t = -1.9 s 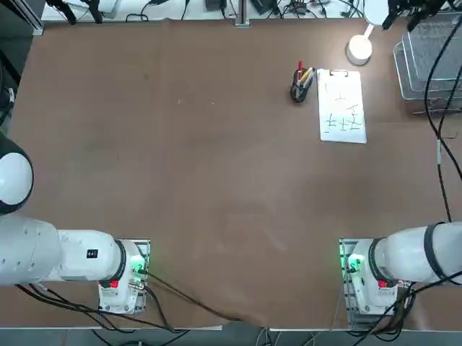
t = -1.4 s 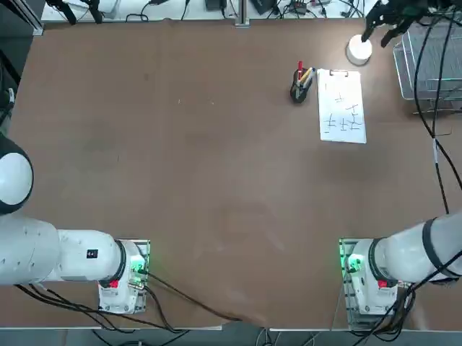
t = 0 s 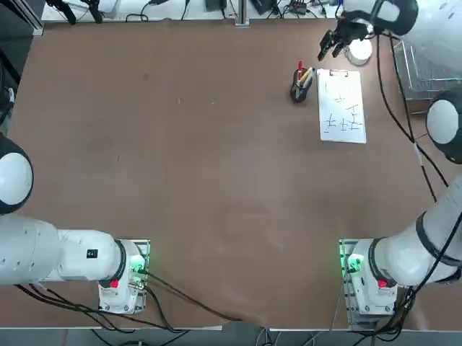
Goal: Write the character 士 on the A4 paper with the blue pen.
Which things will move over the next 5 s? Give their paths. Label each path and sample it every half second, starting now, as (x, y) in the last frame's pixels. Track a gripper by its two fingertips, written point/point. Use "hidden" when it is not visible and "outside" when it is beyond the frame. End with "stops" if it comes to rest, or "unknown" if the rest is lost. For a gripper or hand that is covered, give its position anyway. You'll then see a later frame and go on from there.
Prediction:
right gripper: (320, 59)/(334, 56) (316, 64)/(330, 62) (312, 69)/(326, 67) (310, 71)/(322, 69) (308, 73)/(319, 70) (307, 74)/(317, 72) (306, 75)/(317, 73) (305, 77)/(315, 75) (306, 79)/(315, 77) (306, 78)/(315, 76) (306, 74)/(315, 74)

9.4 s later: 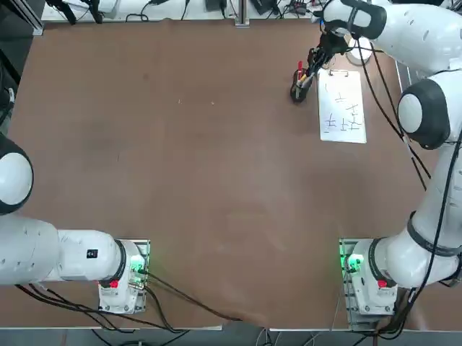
blue pen: (306, 81) (306, 81) (309, 74) (312, 68) (321, 57) (340, 48) (361, 63) (366, 83) (371, 96) (372, 103) (371, 108)
right gripper: (308, 76)/(313, 76) (307, 76)/(312, 76) (311, 68)/(316, 68) (315, 60)/(320, 60) (325, 47)/(330, 47) (345, 38)/(350, 38) (362, 55)/(369, 55) (367, 75)/(375, 75) (371, 89)/(380, 90) (373, 99)/(382, 100) (371, 105)/(380, 106)

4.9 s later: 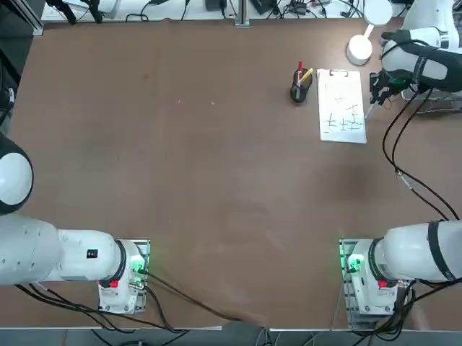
blue pen: (372, 107) (370, 114) (368, 121) (368, 124) stops
right gripper: (372, 103)/(380, 105) (370, 110)/(378, 111) (368, 116)/(376, 118) (367, 120)/(376, 122) stops

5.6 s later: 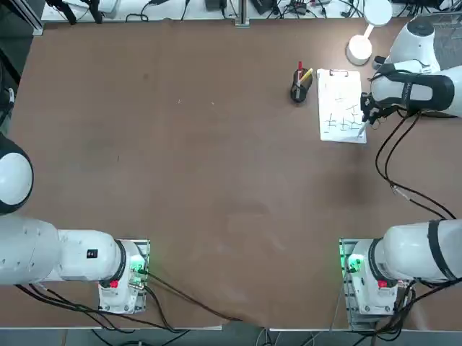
blue pen: (365, 126) (363, 126) (367, 119) (372, 119) (370, 120) stops
right gripper: (364, 121)/(372, 123) (363, 120)/(371, 122) (366, 115)/(375, 117) (370, 115)/(379, 117) stops

